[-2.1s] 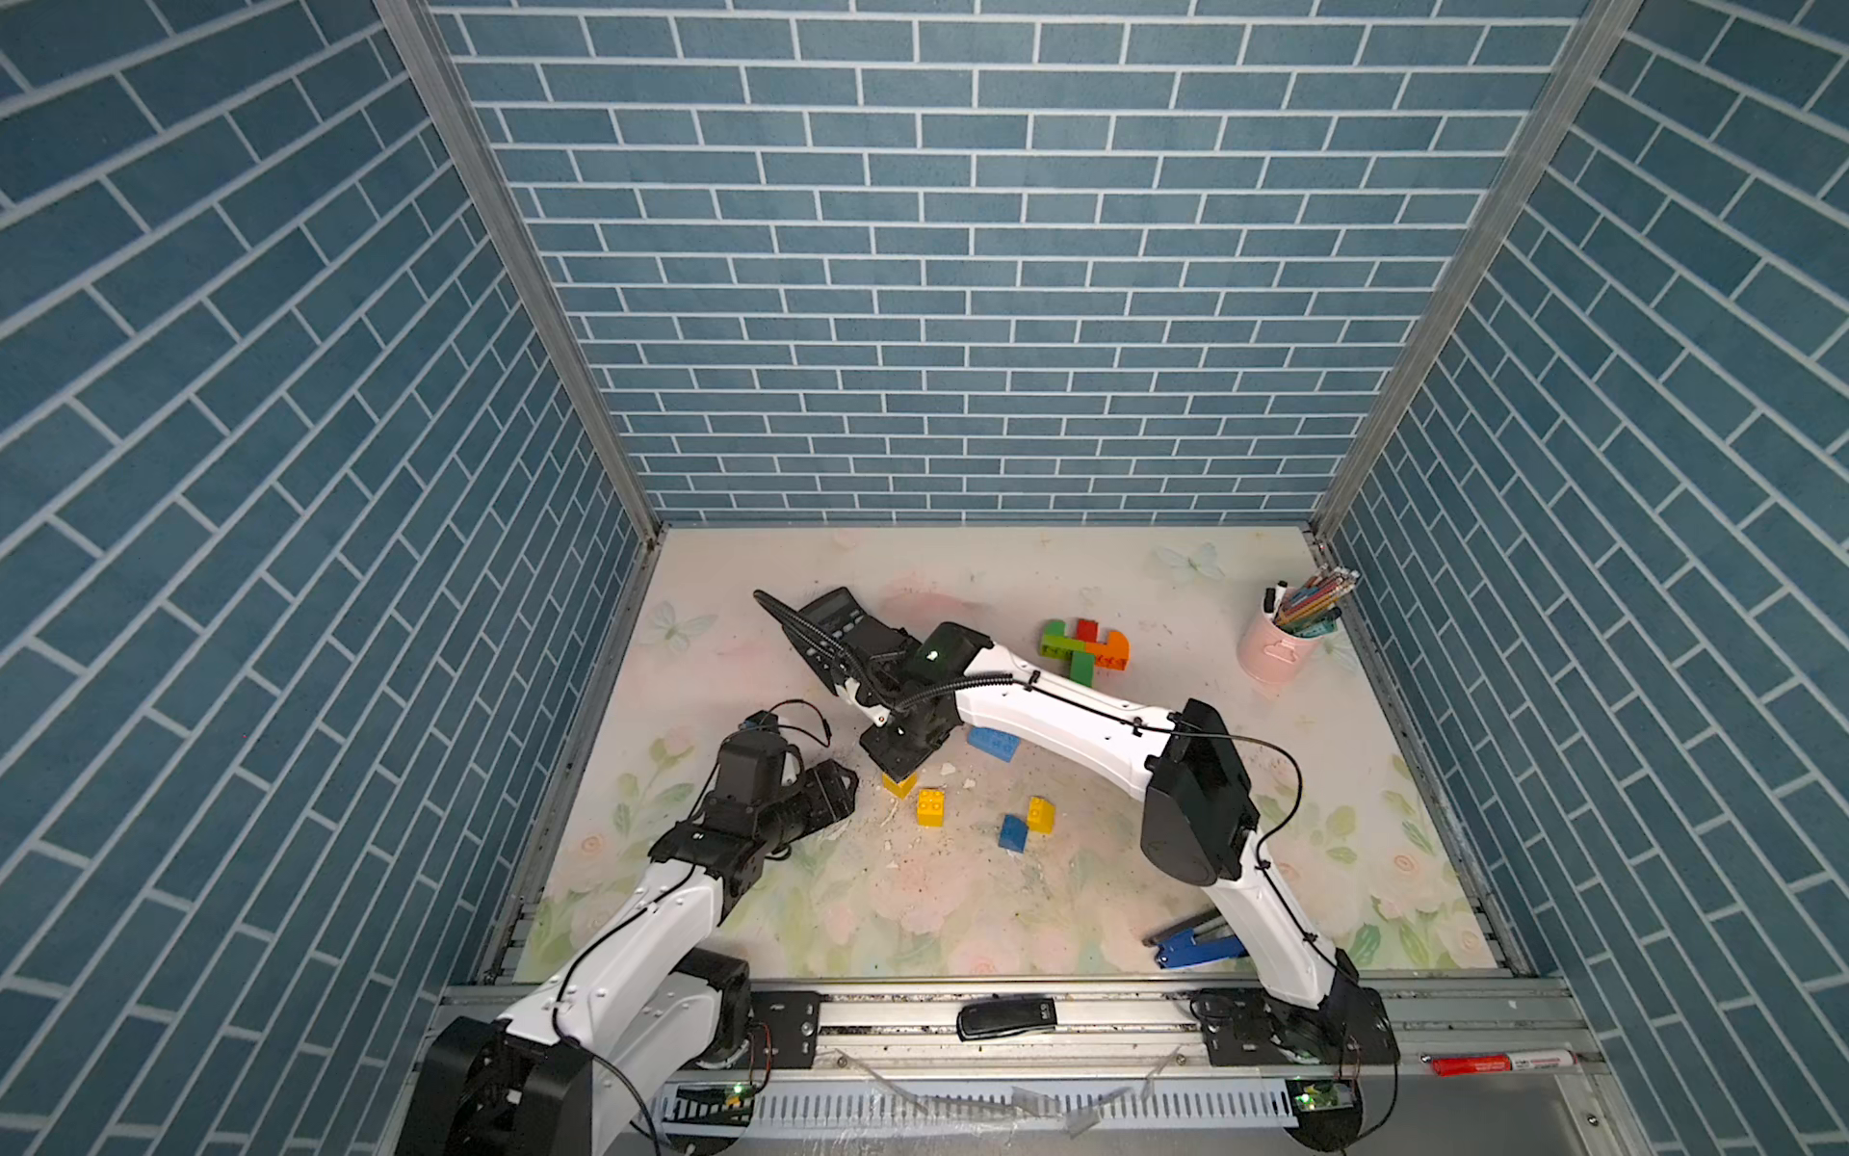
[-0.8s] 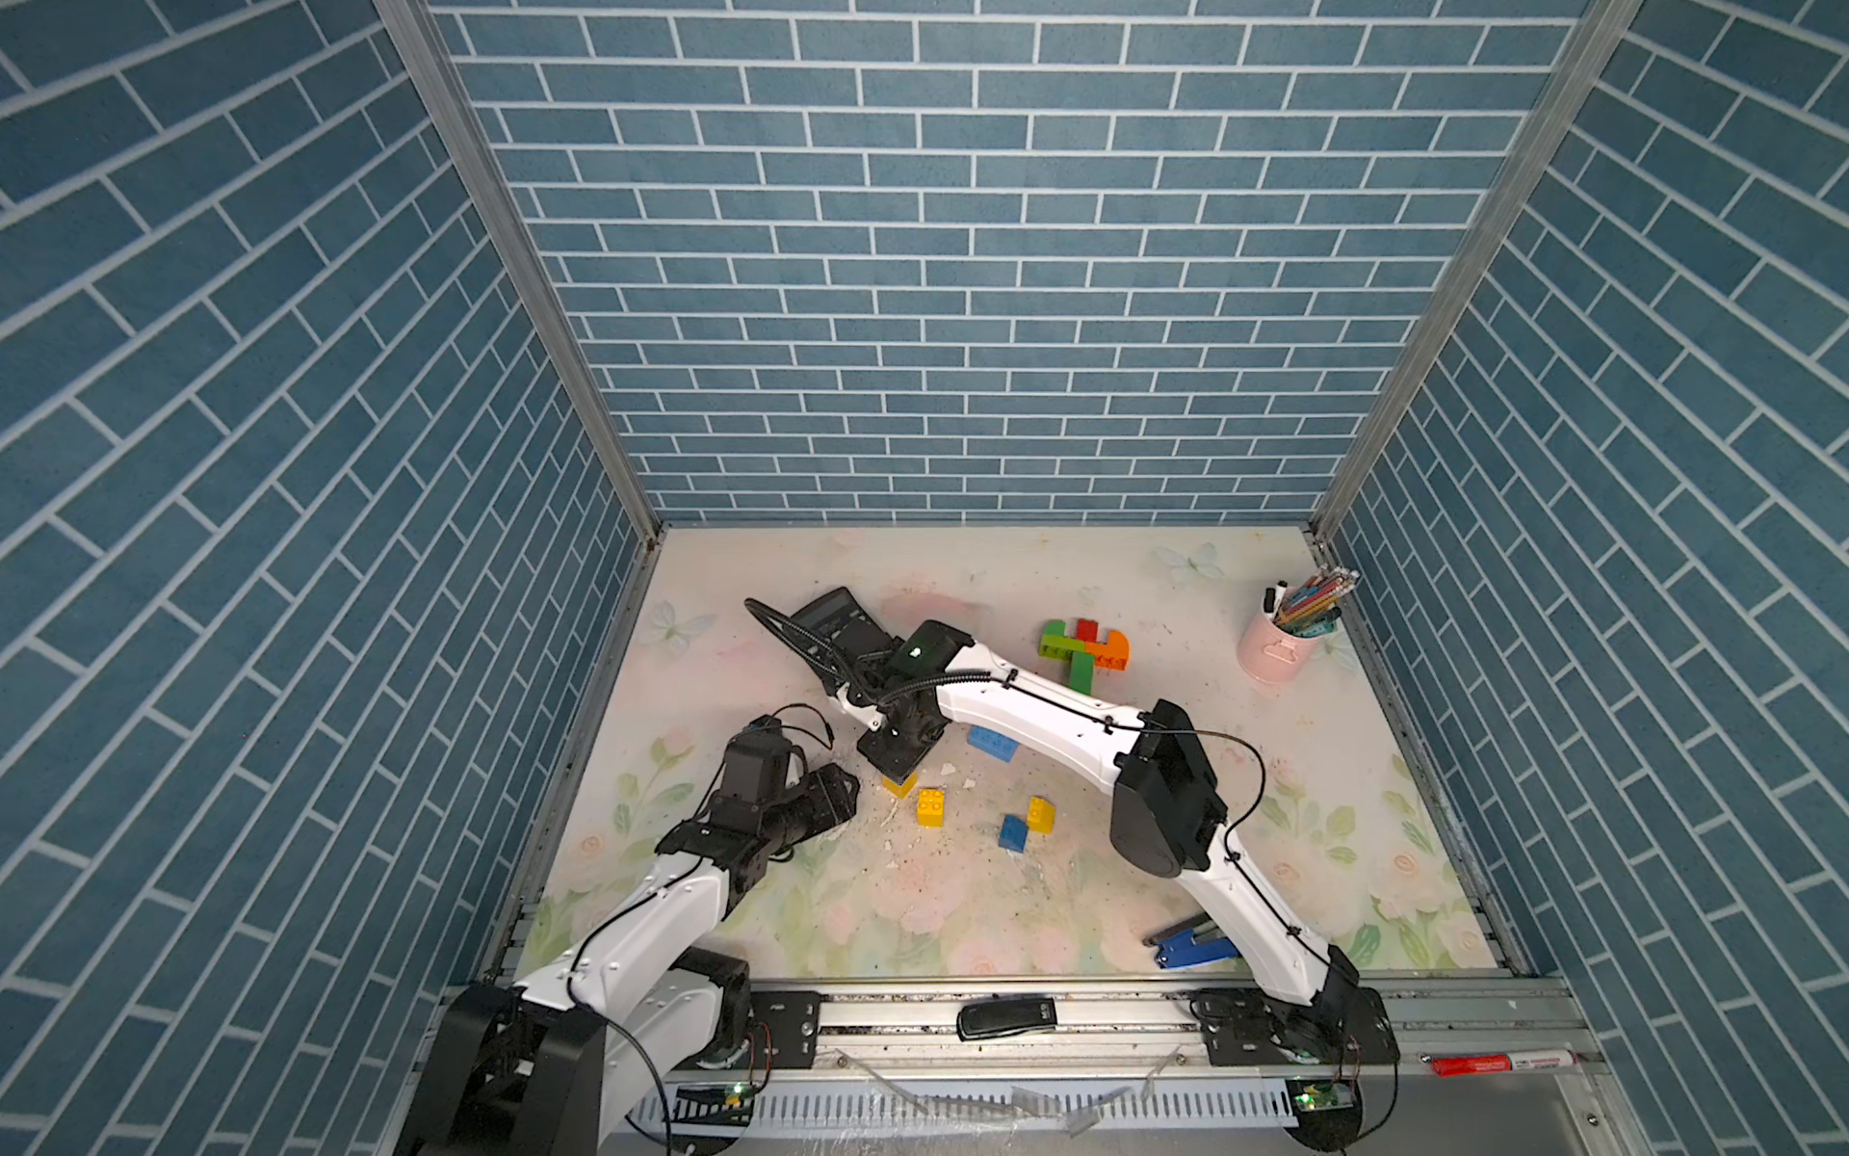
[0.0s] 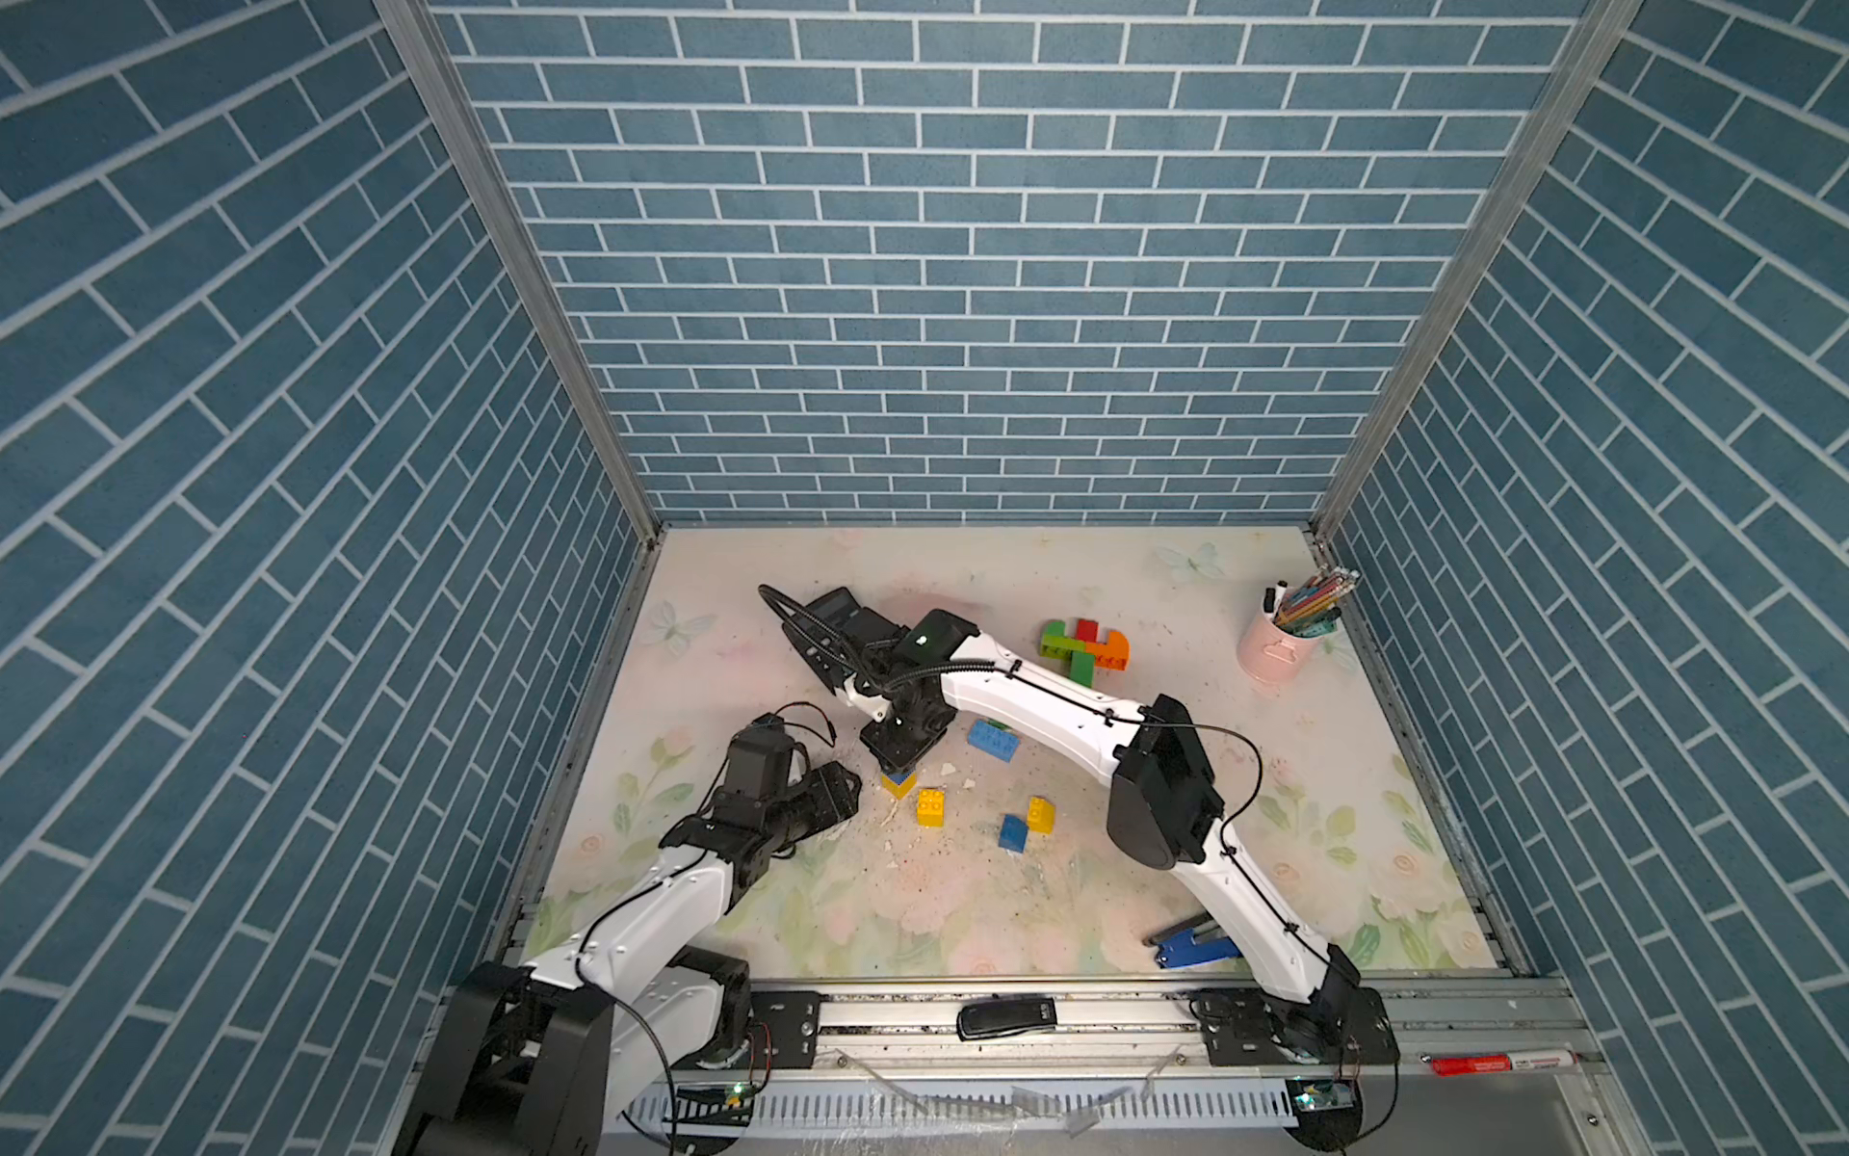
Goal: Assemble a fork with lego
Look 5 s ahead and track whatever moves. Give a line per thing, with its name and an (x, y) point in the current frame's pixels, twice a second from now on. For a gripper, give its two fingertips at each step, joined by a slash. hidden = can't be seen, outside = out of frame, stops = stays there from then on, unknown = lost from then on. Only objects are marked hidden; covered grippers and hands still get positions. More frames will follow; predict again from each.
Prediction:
yellow lego brick: (898, 780) (909, 772) (939, 757) stops
robot's left gripper: (819, 802)/(860, 783) (835, 782)/(877, 768) (848, 783)/(891, 771) (847, 778)/(890, 767) (851, 782)/(894, 772) (889, 775)/(934, 775) (896, 777)/(942, 780) (895, 776)/(941, 778) (895, 773)/(941, 775) (895, 773)/(941, 776) (890, 761)/(936, 761)
robot's right gripper: (889, 776)/(905, 760) (911, 758)/(929, 744) (915, 753)/(952, 728) (919, 735)/(968, 703) (938, 729)/(991, 695) (984, 728)/(1024, 707) (994, 755)/(1029, 731) (992, 762)/(1020, 736) (992, 762)/(1008, 744) (1002, 764)/(1016, 749) (1013, 765)/(1029, 751)

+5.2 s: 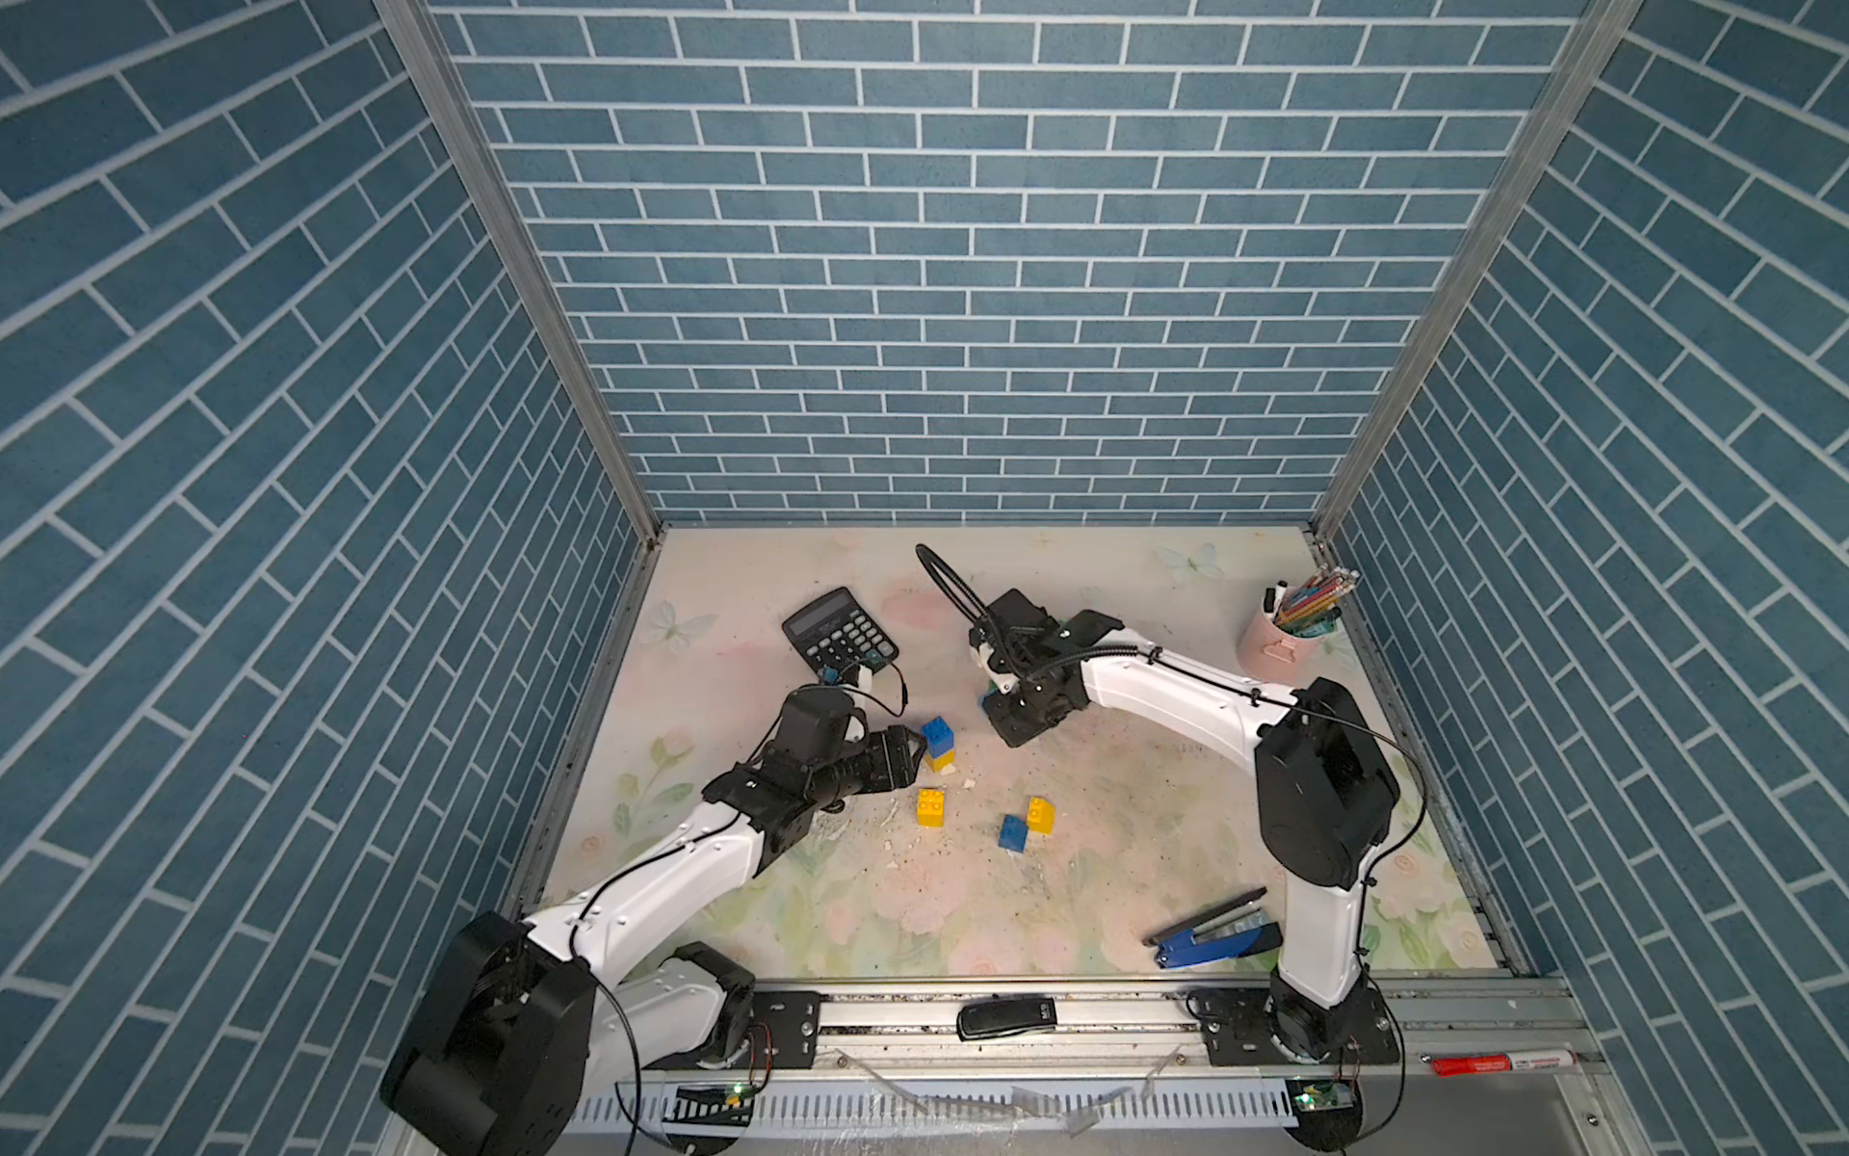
robot's right gripper: (1001, 734)/(1019, 723) (961, 691)/(982, 682) (928, 727)/(948, 716) stops

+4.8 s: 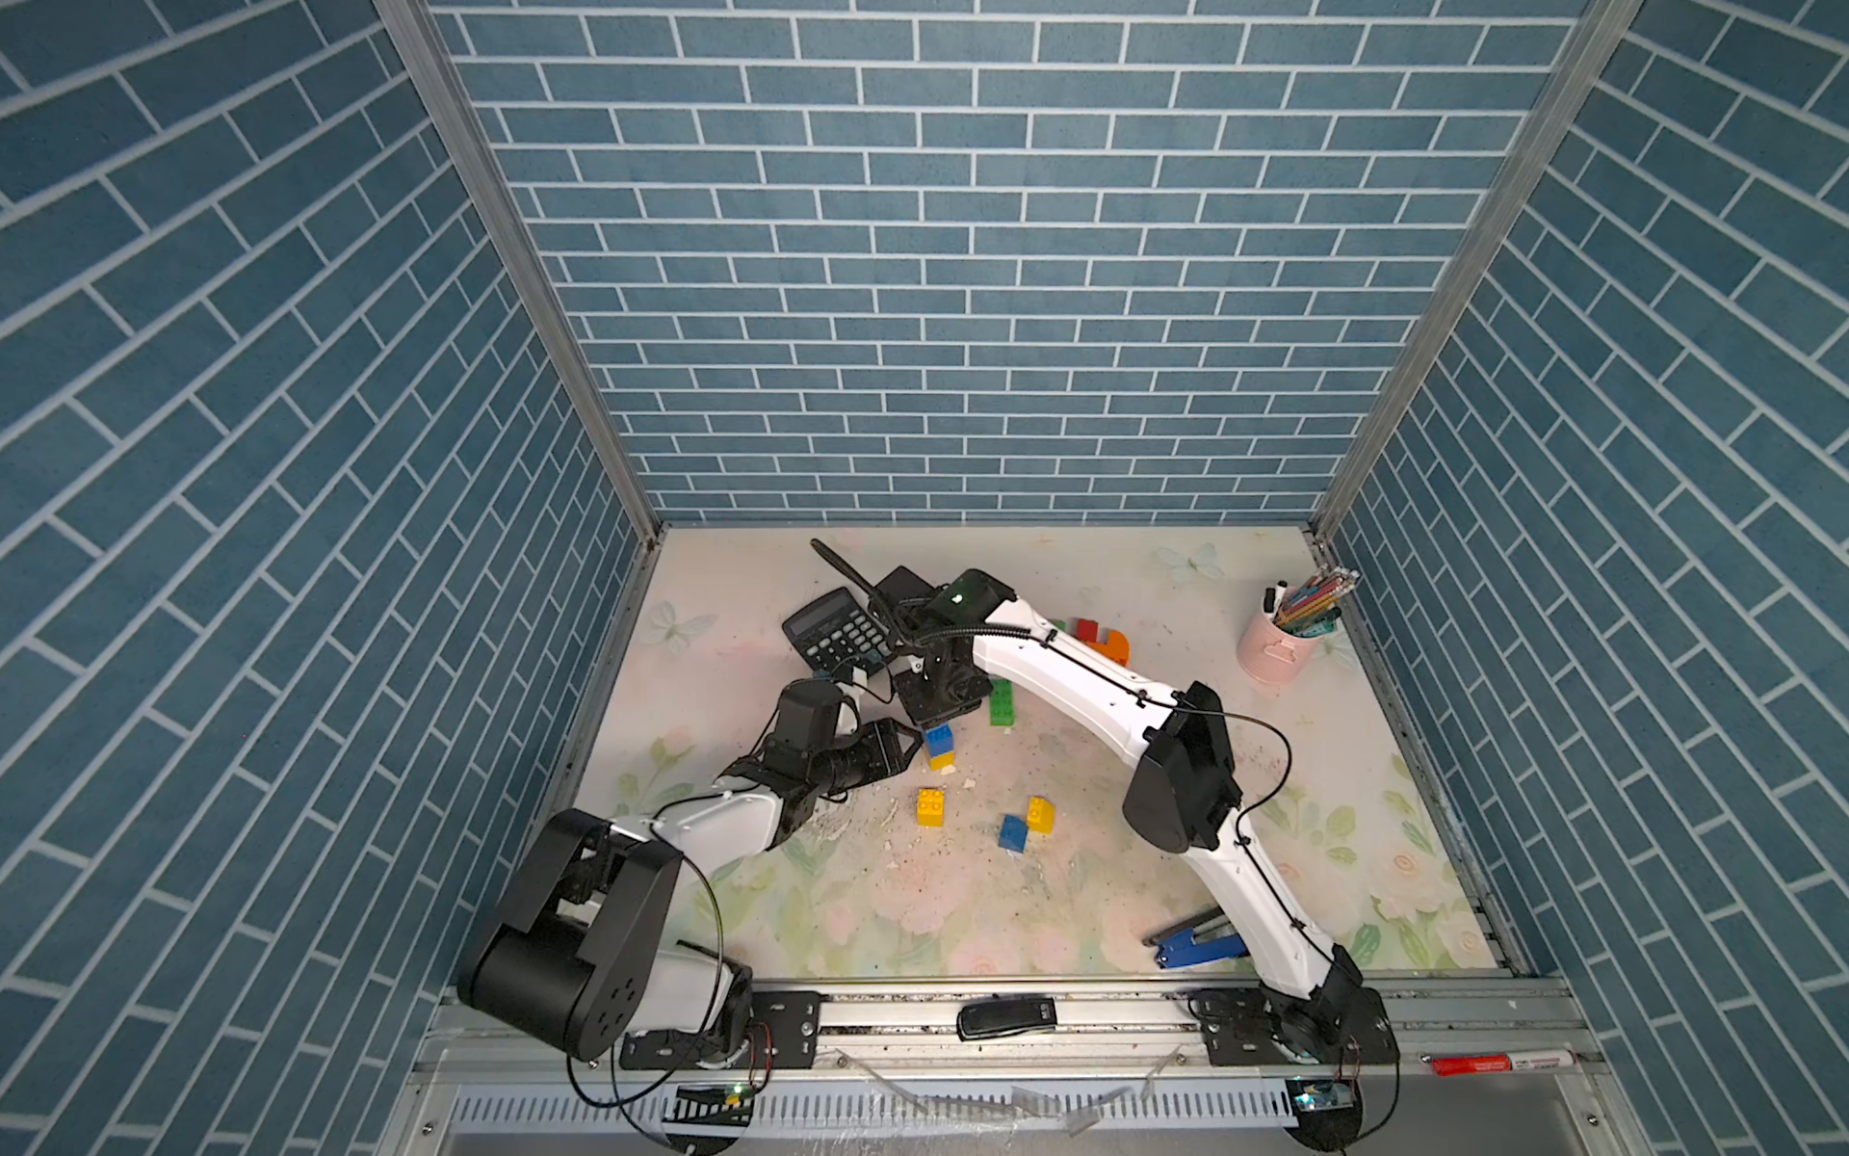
robot's right gripper: (922, 725)/(943, 716) (927, 728)/(948, 718) (925, 729)/(946, 721) (906, 720)/(957, 703) (974, 677)/(1020, 671) (986, 694)/(1030, 691) (989, 694)/(1020, 693) stops

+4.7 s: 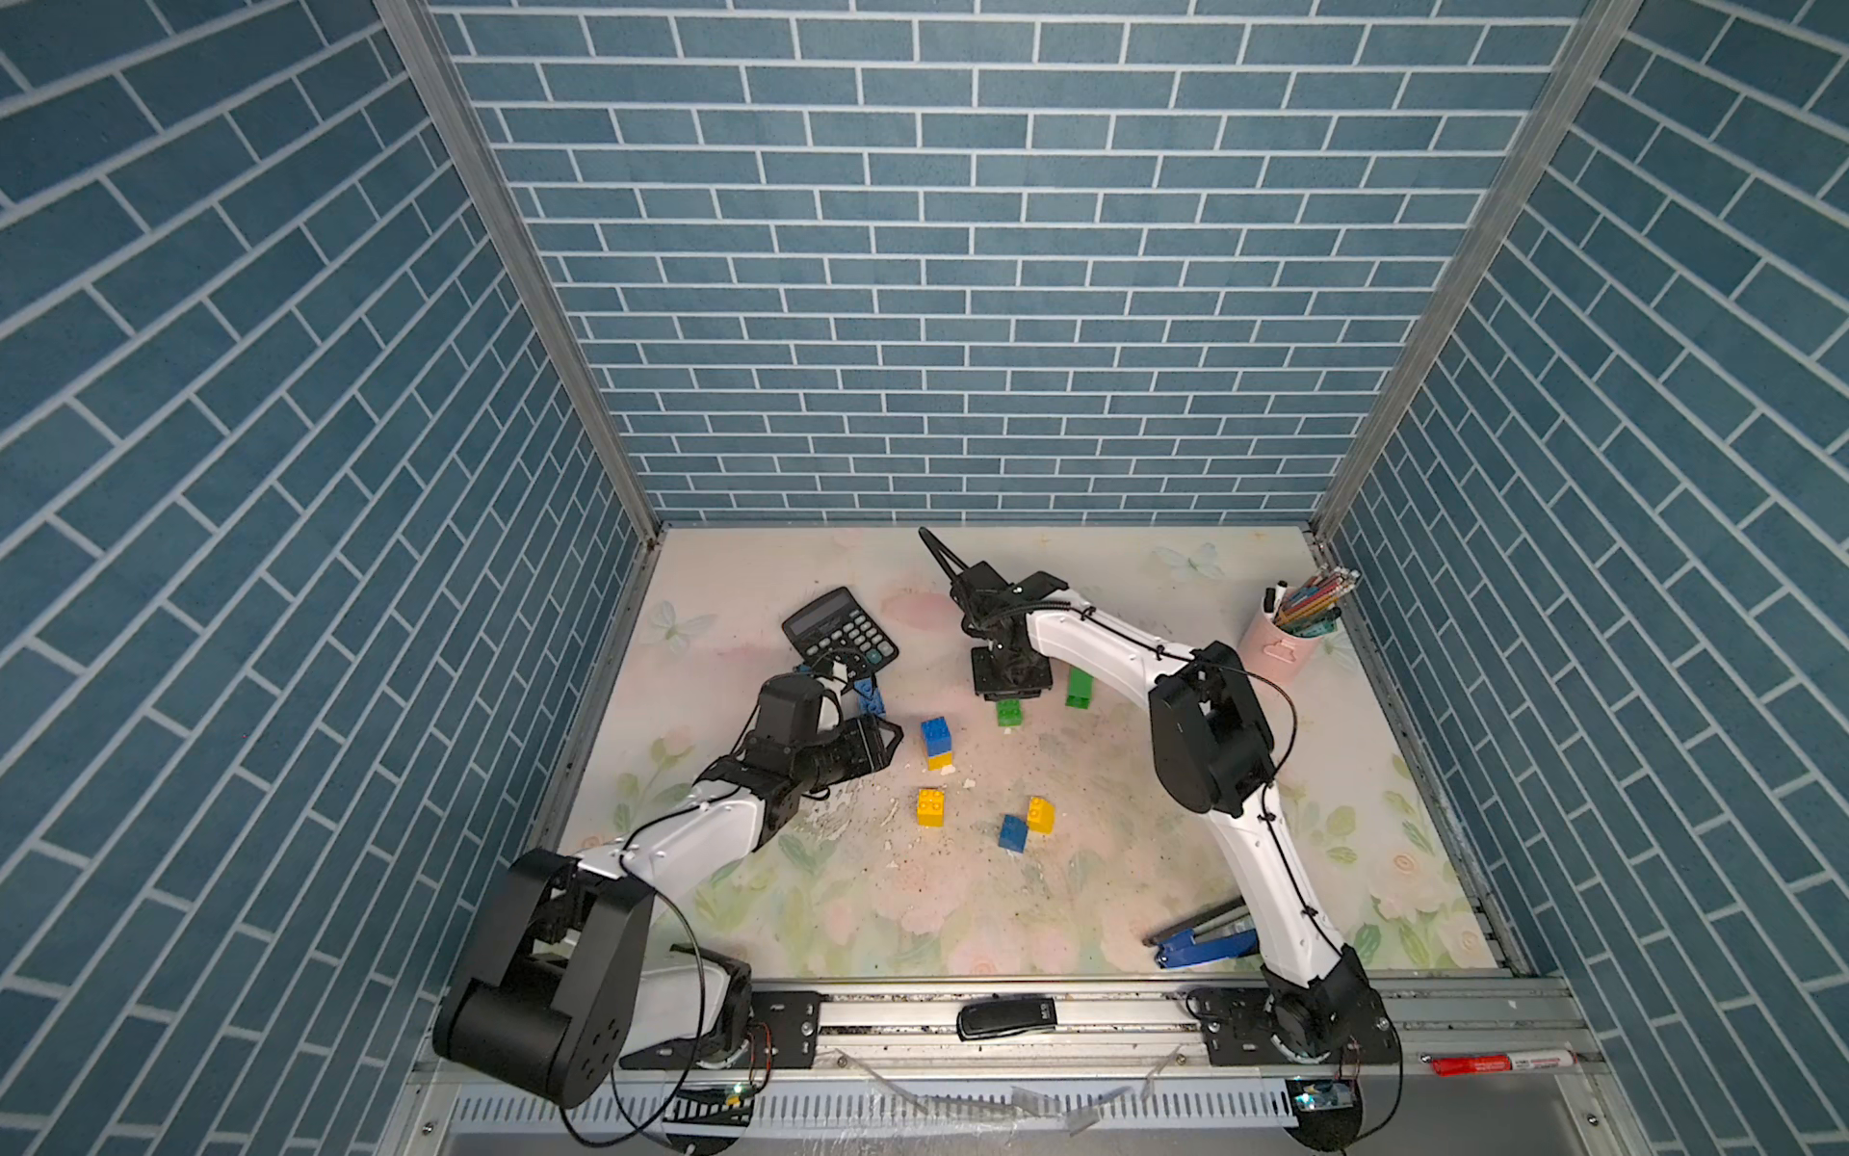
long green lego brick: (1008, 705) (989, 710) (967, 720) (1003, 728) (1018, 738) (1020, 740) (994, 709) (942, 690) (935, 709) stops
robot's right gripper: (995, 695)/(1016, 693) (963, 702)/(983, 696) (941, 711)/(962, 702) (1006, 712)/(1026, 706) (993, 739)/(1030, 730) (1004, 748)/(1029, 743) (997, 720)/(1019, 716) (919, 687)/(941, 681) (923, 713)/(944, 705) stops

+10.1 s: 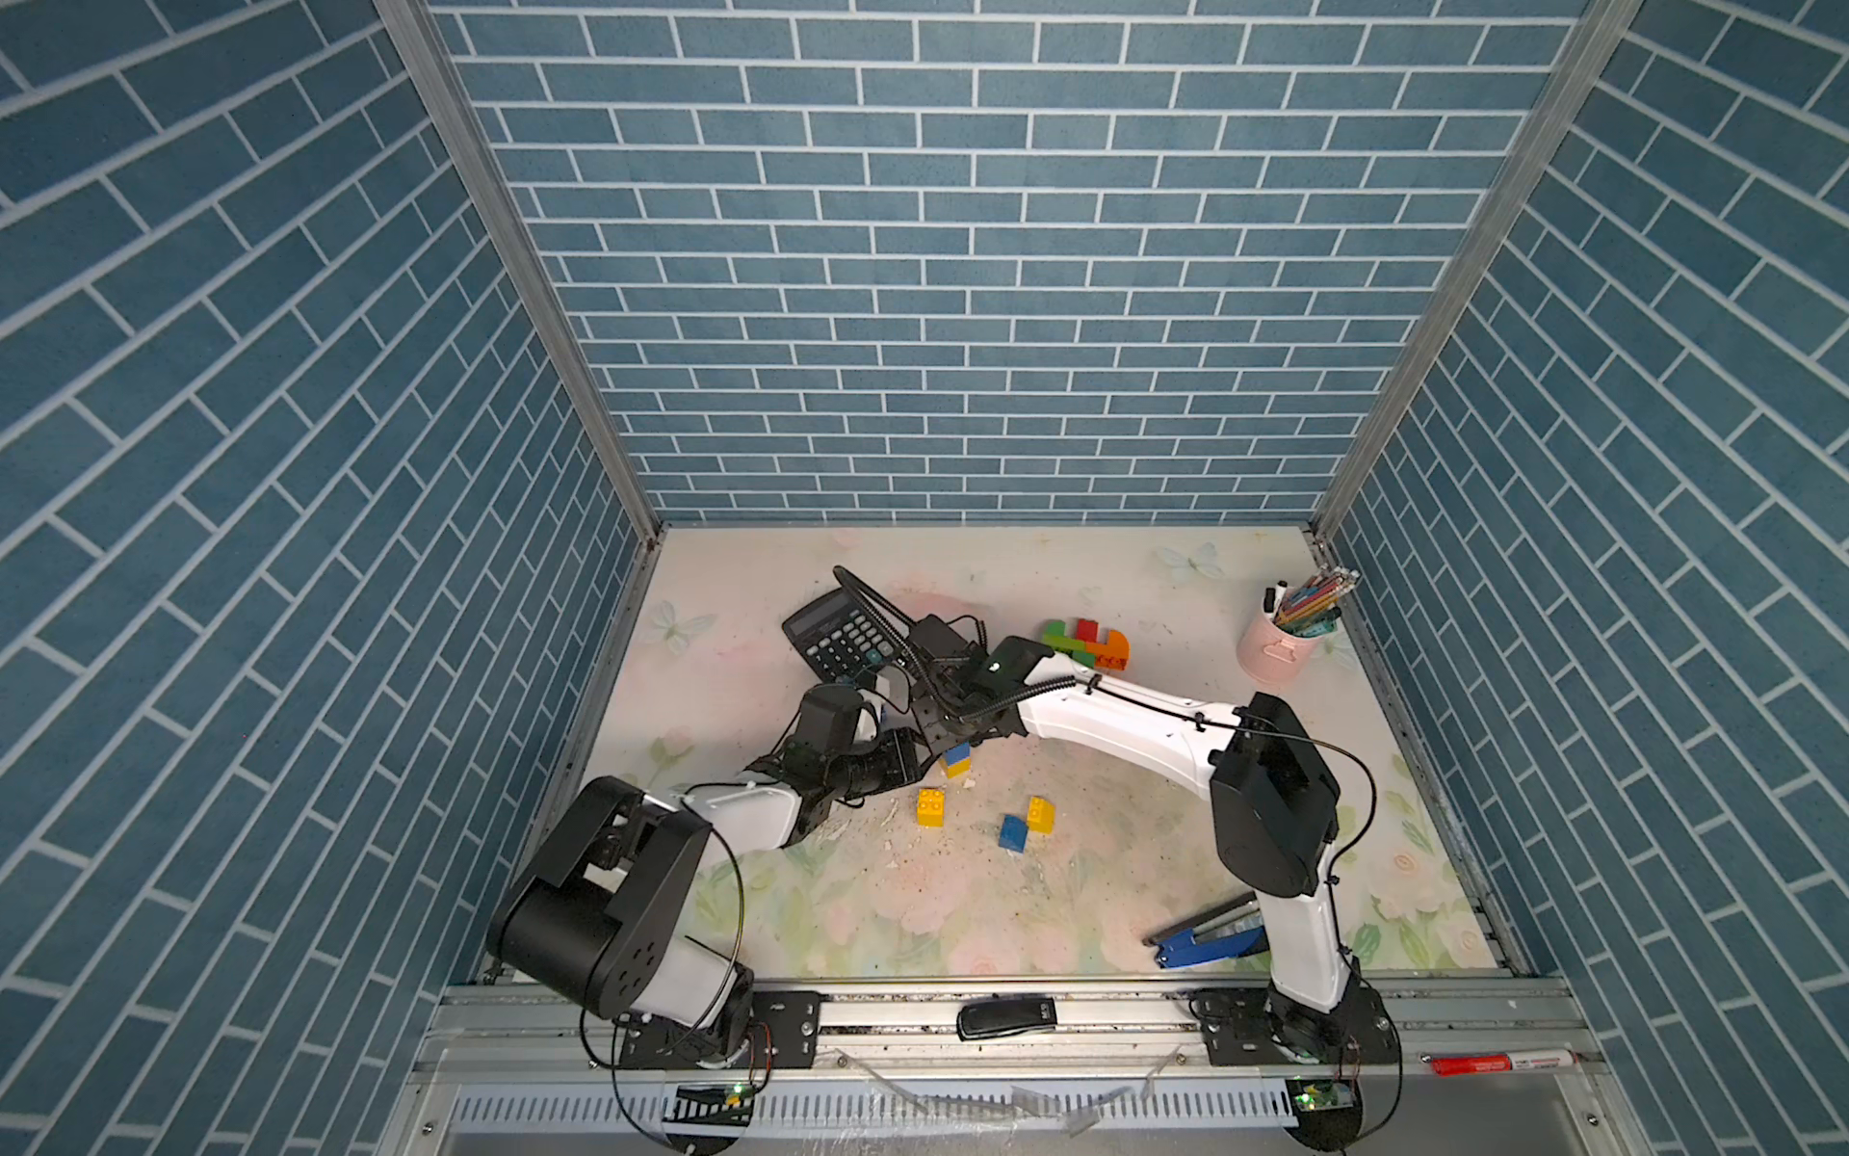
yellow lego brick: (959, 763) (959, 766) (974, 767) (988, 768) (999, 767) (994, 757) (989, 748) (985, 740) (986, 739) (989, 720) (989, 701)
small blue lego brick: (953, 749) (956, 751) (971, 751) (985, 751) (995, 749) (988, 738) (980, 726) (974, 717) (976, 717) (984, 697) (992, 677)
long green lego brick: hidden hidden hidden hidden hidden hidden hidden (956, 696) (960, 696) (970, 671) (974, 644)
robot's left gripper: (918, 758)/(941, 750) (918, 756)/(941, 749) (920, 753)/(941, 746) (937, 759)/(959, 754) (941, 761)/(964, 757) (912, 742)/(937, 736) (873, 730)/(897, 721) (873, 735)/(896, 726) (874, 735)/(897, 727) (872, 738)/(895, 729) (865, 701)/(888, 692)
robot's right gripper: (934, 731)/(955, 721) (936, 732)/(956, 721) (955, 728)/(975, 719) (978, 728)/(998, 718) (961, 742)/(1023, 712) (970, 705)/(1024, 684) (944, 711)/(993, 687) (954, 706)/(983, 691) (957, 716)/(980, 704) (975, 707)/(995, 696) (990, 701)/(1008, 688)

